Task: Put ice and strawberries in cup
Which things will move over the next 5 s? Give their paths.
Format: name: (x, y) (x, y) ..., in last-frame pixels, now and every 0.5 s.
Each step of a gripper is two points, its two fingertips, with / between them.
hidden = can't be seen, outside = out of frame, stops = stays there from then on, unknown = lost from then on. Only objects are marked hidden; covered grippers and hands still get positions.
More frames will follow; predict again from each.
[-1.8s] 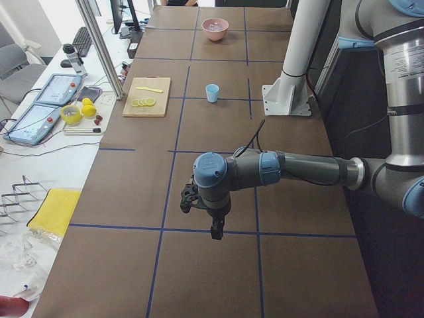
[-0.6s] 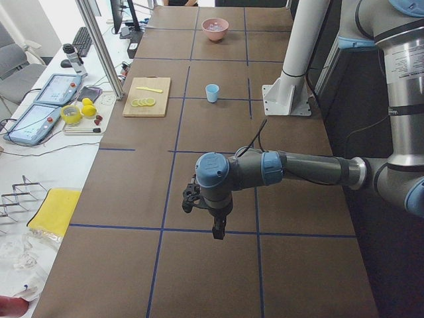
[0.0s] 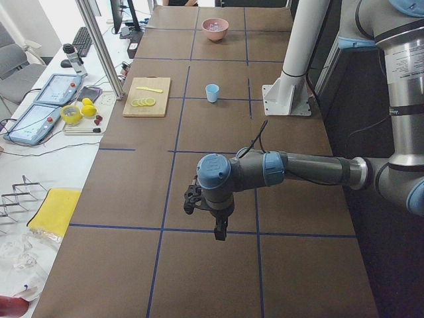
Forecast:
right gripper: (220, 240)/(220, 235) (222, 239)/(222, 234) (224, 238)/(224, 233) (225, 238)/(225, 233) (225, 238)/(225, 233) (228, 237)/(228, 232) stops

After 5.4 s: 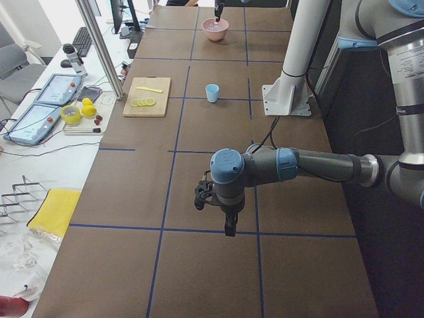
clear ice cube: (217, 23) (218, 29) (220, 57) (217, 72) (214, 84) hidden hidden hidden hidden hidden hidden
right gripper: (230, 236)/(230, 231) (227, 228)/(227, 223) stops
left gripper: (216, 22)/(218, 22) (217, 28)/(220, 28) (218, 56)/(222, 56) (215, 72)/(219, 72) (212, 83)/(216, 83) (210, 82)/(216, 81) (208, 59)/(214, 58) (210, 41)/(214, 40) (213, 31)/(216, 29) (217, 21)/(219, 20) (217, 23)/(219, 22)

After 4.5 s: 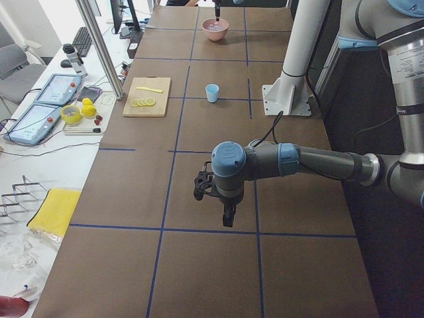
clear ice cube: (217, 27) (217, 27) (217, 27) (217, 27) (217, 27) (218, 26) (219, 23) (220, 20) (217, 31) (215, 57) hidden
left gripper: (217, 21)/(219, 20) (217, 23)/(219, 21) (218, 24)/(220, 23) (217, 26)/(218, 25) (217, 27)/(218, 26) (217, 26)/(219, 24) (218, 23)/(220, 22) (219, 20)/(221, 19) (216, 32)/(218, 31) (214, 57)/(217, 57) (212, 72)/(216, 71)

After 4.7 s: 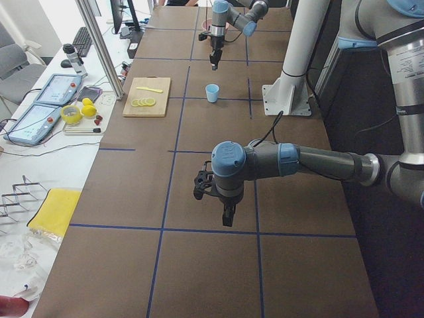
left gripper: (213, 70)/(216, 69) (211, 74)/(215, 73) (210, 79)/(215, 77) (209, 78)/(214, 75) (212, 53)/(216, 50) (213, 39)/(216, 37) (214, 28)/(216, 26) stops

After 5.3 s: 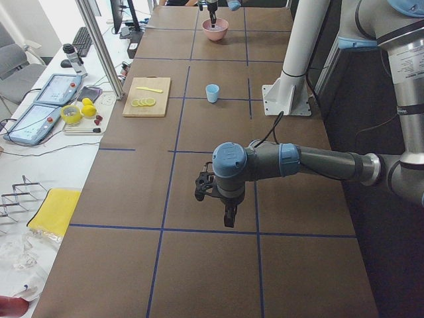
clear ice cube: (213, 26) (212, 32) (211, 38) (210, 55) (210, 74) (210, 88) hidden hidden hidden hidden hidden
right gripper: (229, 227)/(229, 221) (229, 226)/(229, 220) (229, 225)/(229, 219) (228, 219)/(228, 214) (228, 211)/(228, 206) (226, 204)/(226, 199) (223, 197)/(223, 191) (217, 193)/(217, 186) (216, 191)/(216, 184) (216, 191)/(216, 185) (217, 182)/(217, 177)
left gripper: (213, 27)/(215, 26) (211, 33)/(213, 32) (210, 38)/(212, 38) (210, 55)/(212, 54) (209, 74)/(212, 73) (208, 87)/(213, 85) (207, 77)/(215, 73) (209, 45)/(216, 43) (211, 35)/(217, 33) (212, 32)/(218, 30) (213, 30)/(219, 27)

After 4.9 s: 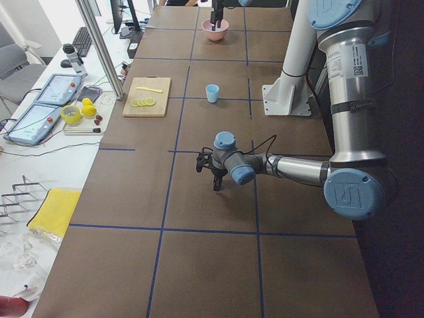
right gripper: (217, 191)/(217, 185) (217, 157)/(217, 152) (218, 123)/(218, 119) (218, 95)/(218, 92) (218, 88)/(217, 86) (218, 85)/(216, 84) (218, 86)/(216, 85) (219, 88)/(216, 86) (222, 118)/(222, 114) (219, 157)/(220, 152) (213, 201)/(214, 196)
left gripper: (213, 30)/(219, 28) (213, 27)/(218, 25) (213, 24)/(218, 22) (213, 22)/(218, 19) (214, 21)/(218, 18) (214, 20)/(219, 17) (214, 19)/(219, 16) (215, 18)/(219, 15) outside outside outside

